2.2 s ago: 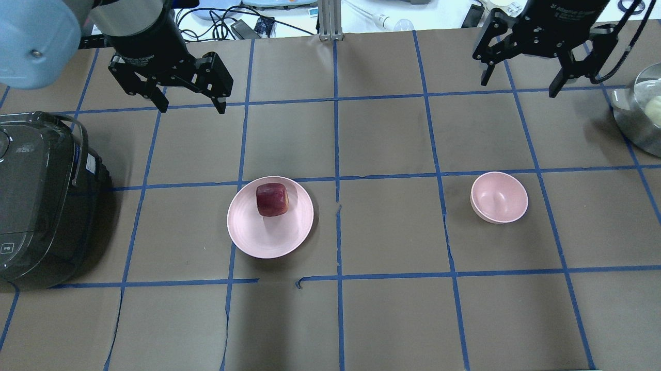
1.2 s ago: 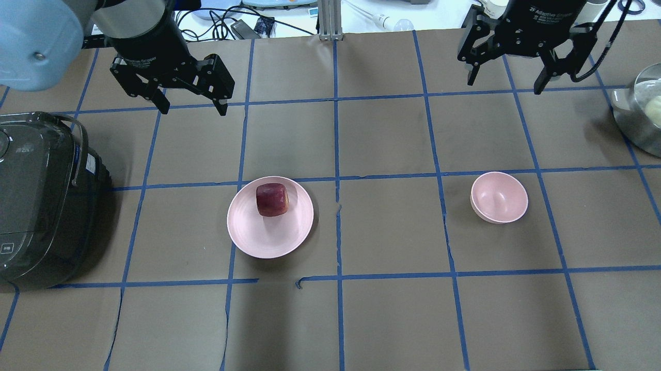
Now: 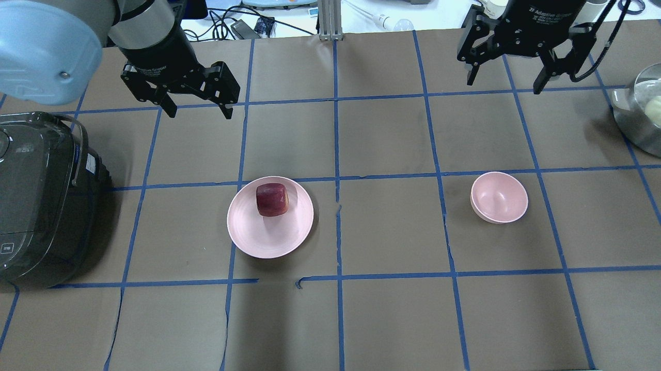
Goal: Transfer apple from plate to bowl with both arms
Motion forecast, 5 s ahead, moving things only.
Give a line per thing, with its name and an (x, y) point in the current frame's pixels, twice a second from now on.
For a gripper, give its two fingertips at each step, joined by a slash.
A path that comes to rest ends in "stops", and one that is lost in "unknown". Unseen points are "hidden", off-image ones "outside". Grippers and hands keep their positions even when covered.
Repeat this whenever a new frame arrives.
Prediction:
robot's left gripper: (177, 114)/(228, 115) (177, 115)/(229, 115) (178, 115)/(230, 116) (177, 116)/(228, 116) (176, 115)/(228, 116) (177, 115)/(228, 116) (178, 116)/(230, 117) (190, 125)/(239, 125) (216, 166)/(258, 164) (243, 184)/(281, 182) (249, 192)/(286, 191)

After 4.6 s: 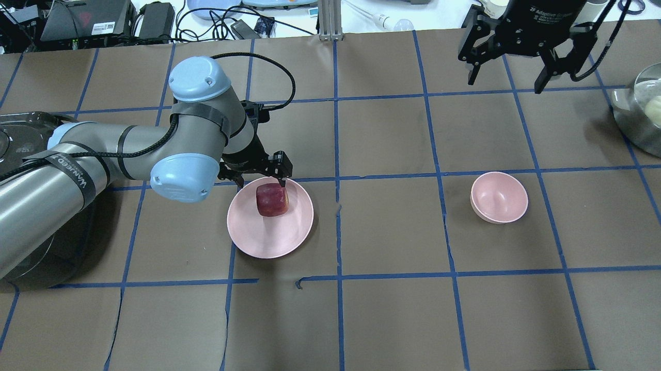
red apple: (272, 199) (271, 200) (271, 201) (268, 191) (265, 161) (277, 141) (290, 140) stops
robot's left gripper: (244, 186)/(282, 184) (250, 193)/(287, 192) (259, 202)/(291, 202) (257, 198)/(284, 199) (253, 164)/(282, 163) (264, 140)/(296, 139) (276, 144)/(308, 143) stops
robot's right gripper: (474, 81)/(534, 89) (473, 81)/(534, 89) (473, 81)/(534, 89) (474, 81)/(534, 89) (474, 81)/(534, 89) (473, 81)/(534, 89) (480, 78)/(540, 86) (539, 102)/(593, 108) (548, 144)/(595, 149) (516, 177)/(552, 183) (507, 195)/(527, 198)

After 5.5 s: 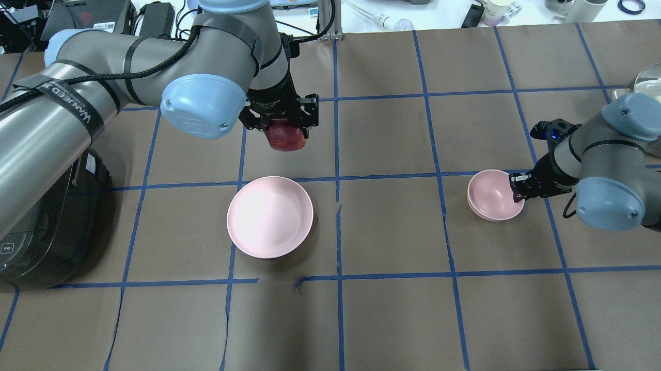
red apple: (286, 133) (284, 132) (281, 132) (279, 131) (280, 132) (279, 132) (307, 150) (328, 164) (347, 166) (362, 174) (377, 185)
small pink bowl: (496, 195) (459, 196) (422, 197) (386, 198) stops
robot's left gripper: (272, 137)/(305, 135) (269, 138)/(301, 136) (267, 137)/(299, 134) (266, 135)/(298, 132) (267, 136)/(299, 133) (267, 137)/(299, 134) (294, 154)/(325, 149) (315, 169)/(345, 162) (333, 171)/(362, 162) (354, 176)/(381, 165) (365, 190)/(392, 180)
robot's right gripper: (517, 198)/(518, 198) (502, 187)/(504, 187) (433, 187)/(434, 188) (408, 198)/(410, 198) (399, 181)/(423, 184) (399, 166)/(438, 169) (406, 162)/(447, 165) (408, 158)/(449, 161) (424, 149)/(466, 153) (466, 115)/(514, 120) (484, 90)/(540, 96)

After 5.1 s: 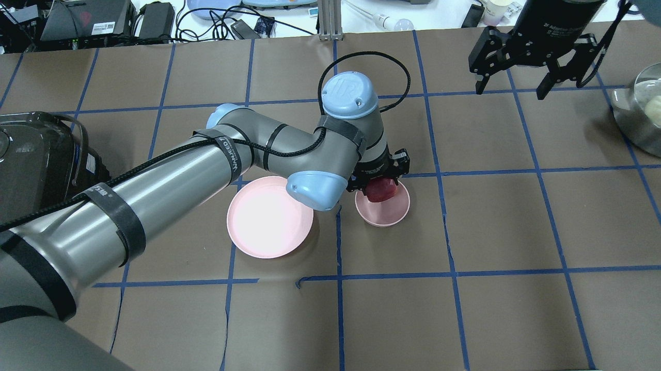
robot's left gripper: (367, 192)/(394, 182) (368, 196)/(397, 187) (366, 193)/(402, 181) (366, 188)/(403, 177) (349, 157)/(389, 149) (321, 130)/(362, 119) (293, 121)/(335, 111) (212, 109)/(260, 105) (153, 104)/(206, 102) (144, 101)/(197, 100) (144, 97)/(197, 95)
robot's right gripper: (481, 90)/(537, 96) (476, 92)/(532, 97) (476, 92)/(532, 97) (476, 92)/(532, 97) (476, 91)/(531, 97) (476, 90)/(532, 96) (477, 90)/(532, 95) (477, 72)/(534, 76) (449, 58)/(504, 63) stops

